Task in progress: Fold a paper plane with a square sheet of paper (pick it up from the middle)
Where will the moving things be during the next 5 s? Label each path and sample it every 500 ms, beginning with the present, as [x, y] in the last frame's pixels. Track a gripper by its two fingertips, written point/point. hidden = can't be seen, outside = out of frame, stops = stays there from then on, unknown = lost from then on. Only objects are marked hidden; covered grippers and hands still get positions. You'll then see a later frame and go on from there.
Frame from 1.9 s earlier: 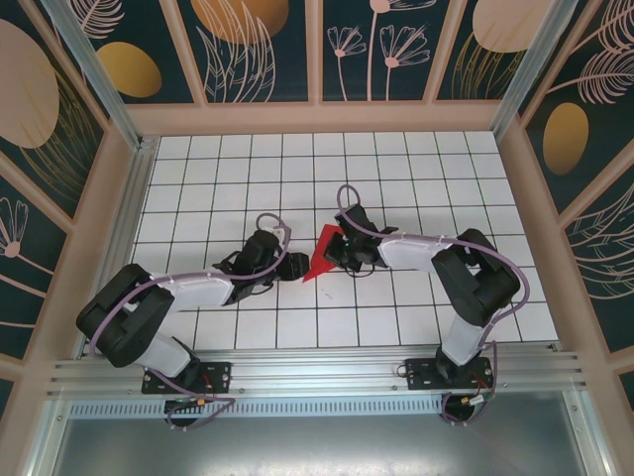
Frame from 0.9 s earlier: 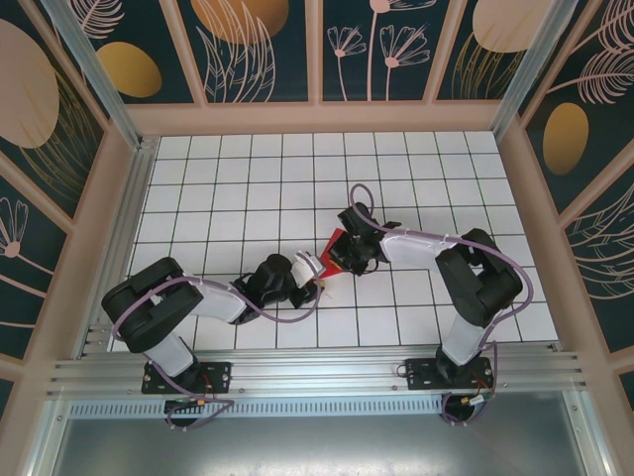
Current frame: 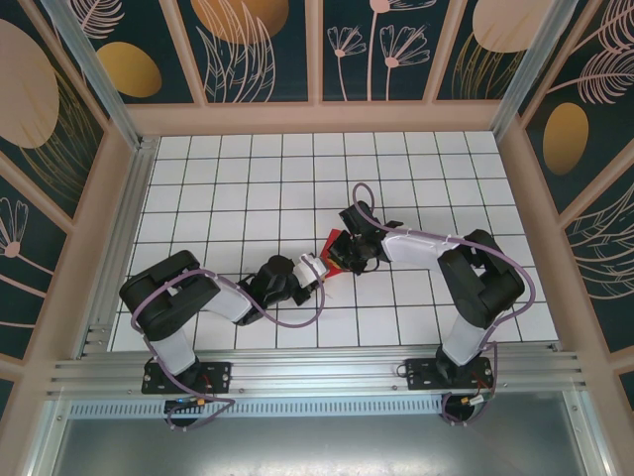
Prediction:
robot's left gripper: [320, 270]/[323, 275] [320, 271]/[321, 272] [319, 273]/[320, 273] [318, 268]/[318, 268] [318, 269]/[319, 269] [319, 274]/[319, 274] [312, 262]/[319, 264] [311, 261]/[317, 260] [314, 267]/[321, 266] [314, 267]/[315, 267] [314, 267]/[315, 267]
robot's right gripper: [332, 260]/[333, 261] [329, 254]/[336, 261] [339, 242]/[349, 249] [338, 254]/[345, 258] [331, 254]/[338, 258] [330, 256]/[338, 260] [328, 255]/[338, 260] [324, 252]/[337, 258] stops

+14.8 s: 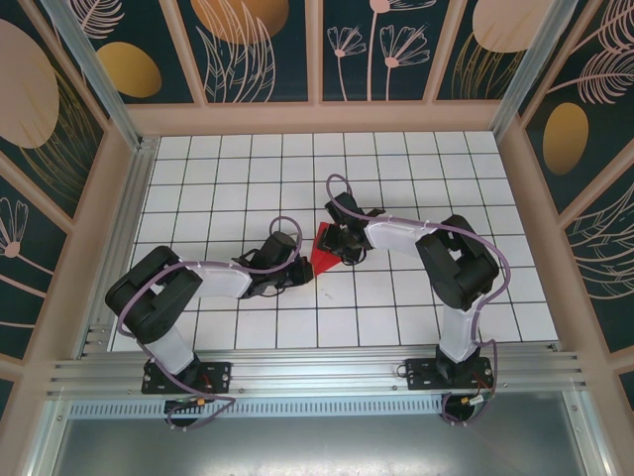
robot's left gripper: [310, 273]/[311, 273] [309, 275]/[310, 275] [305, 279]/[306, 279] [304, 275]/[306, 275] [312, 271]/[314, 271] [313, 264]/[314, 264] [308, 252]/[310, 252] [316, 259]/[317, 259] stops
robot's right gripper: [325, 250]/[341, 257] [325, 250]/[341, 257] [325, 250]/[341, 257] [326, 251]/[341, 258] [326, 250]/[341, 258] [327, 251]/[341, 257] [327, 251]/[342, 257] [327, 251]/[342, 257] [327, 251]/[342, 257] [334, 244]/[349, 251] [325, 241]/[328, 242]

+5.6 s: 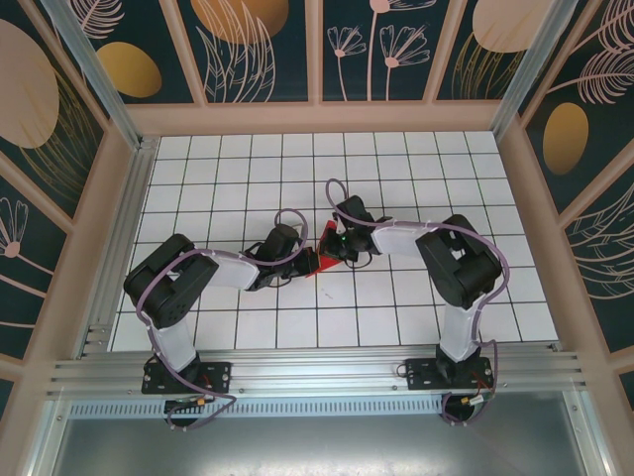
robot's right gripper: [322, 252]/[323, 253] [325, 250]/[326, 250] [333, 239]/[334, 239] [324, 243]/[325, 244] [323, 254]/[324, 254] [323, 255]/[323, 255] [323, 254]/[323, 255] [323, 254]/[323, 254] [323, 254]/[323, 254] [322, 254]/[323, 254] [317, 258]/[317, 259]

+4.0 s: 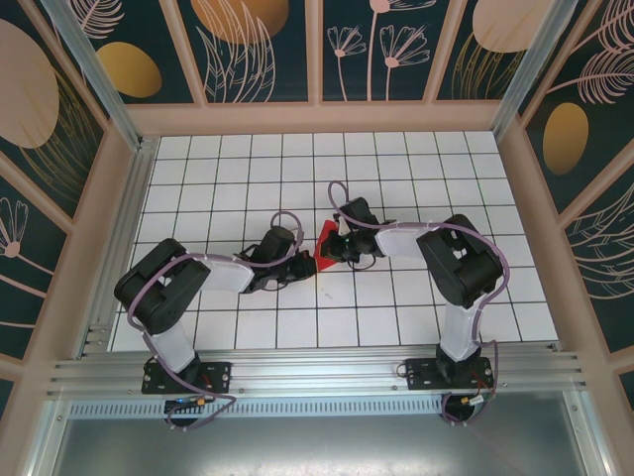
red folded paper: [330, 247] [330, 247] [330, 247] [330, 247] [336, 241] [342, 234] [337, 239] [329, 246] stops
robot's right gripper: [323, 254]/[323, 254] [322, 254]/[323, 254] [316, 258]/[317, 259] [315, 262]/[316, 262] [318, 260]/[318, 260] [330, 245]/[330, 245] [327, 244]/[327, 244] [316, 256]/[316, 257] [316, 257]/[316, 257] [330, 246]/[331, 246] [342, 233]/[343, 233]

